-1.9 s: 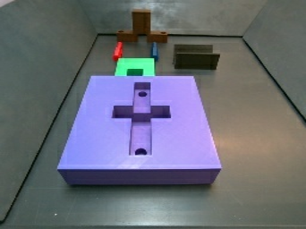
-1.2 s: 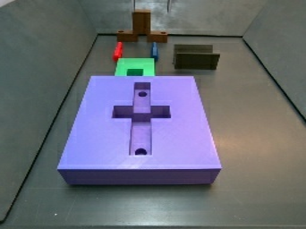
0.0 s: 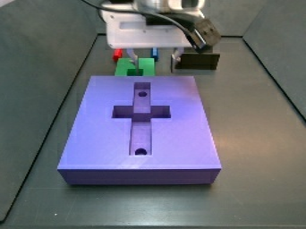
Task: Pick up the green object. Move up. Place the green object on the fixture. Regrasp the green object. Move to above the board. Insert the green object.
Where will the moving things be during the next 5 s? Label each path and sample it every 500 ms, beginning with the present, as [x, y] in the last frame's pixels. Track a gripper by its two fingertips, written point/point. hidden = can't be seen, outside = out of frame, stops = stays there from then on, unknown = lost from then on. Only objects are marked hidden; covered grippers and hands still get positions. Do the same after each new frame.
green U-shaped block: [135, 71] [135, 71] [137, 71] [137, 71] [137, 71] [138, 68] [140, 56] [153, 48] [169, 40] [184, 33] [189, 37]
gripper: [171, 71]/[138, 72] [168, 76]/[136, 77] [161, 84]/[142, 85] [158, 84]/[144, 84] [158, 84]/[144, 84] [160, 85]/[145, 85] [160, 69]/[145, 69] [175, 59]/[159, 59] [192, 50]/[175, 50] [208, 33]/[191, 34] [211, 34]/[195, 35]

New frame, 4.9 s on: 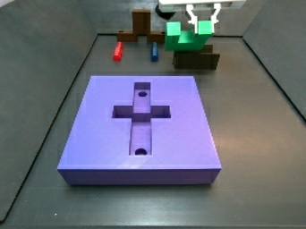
green U-shaped block: [188, 37] [194, 37] [196, 40] [199, 41] [202, 41] [201, 41] [199, 42] [199, 44] [196, 48] stops
gripper: [211, 34]/[196, 35] [216, 35]/[201, 36] [221, 34]/[207, 36] [222, 35]/[207, 38] [226, 36]/[211, 38] [224, 37]/[210, 39] [223, 38]/[208, 39] [222, 39]/[207, 41] [218, 43]/[204, 44] [235, 35]/[202, 39] [244, 22]/[210, 24]

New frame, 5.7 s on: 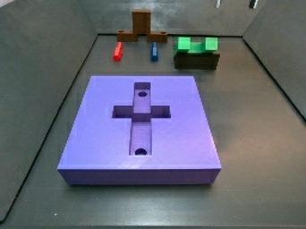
gripper: [252, 5]/[218, 6] outside [248, 4]/[214, 5] [243, 11]/[209, 11] [235, 28]/[203, 27] [229, 39]/[199, 37] [223, 49]/[195, 47] [221, 50]/[193, 48] [213, 50]/[200, 49] stops

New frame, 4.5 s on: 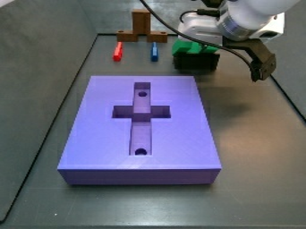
green U-shaped block: [194, 49] [196, 47] [200, 31] hidden hidden hidden hidden hidden [140, 2] [140, 45] [142, 79]
gripper: [214, 50]/[201, 49] [215, 49]/[202, 48] [216, 48]/[203, 47] outside outside outside outside outside outside [182, 42]/[154, 42] [180, 71]/[155, 73]

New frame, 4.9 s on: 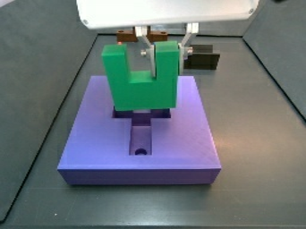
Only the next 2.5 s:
green U-shaped block: [142, 77] [143, 84] [143, 86] [142, 87] [140, 89] [137, 90]
gripper: [179, 70]/[154, 72] [181, 80]/[157, 81] [178, 82]/[154, 82] [178, 82]/[154, 83] [173, 85]/[150, 86] [171, 90]/[148, 90]

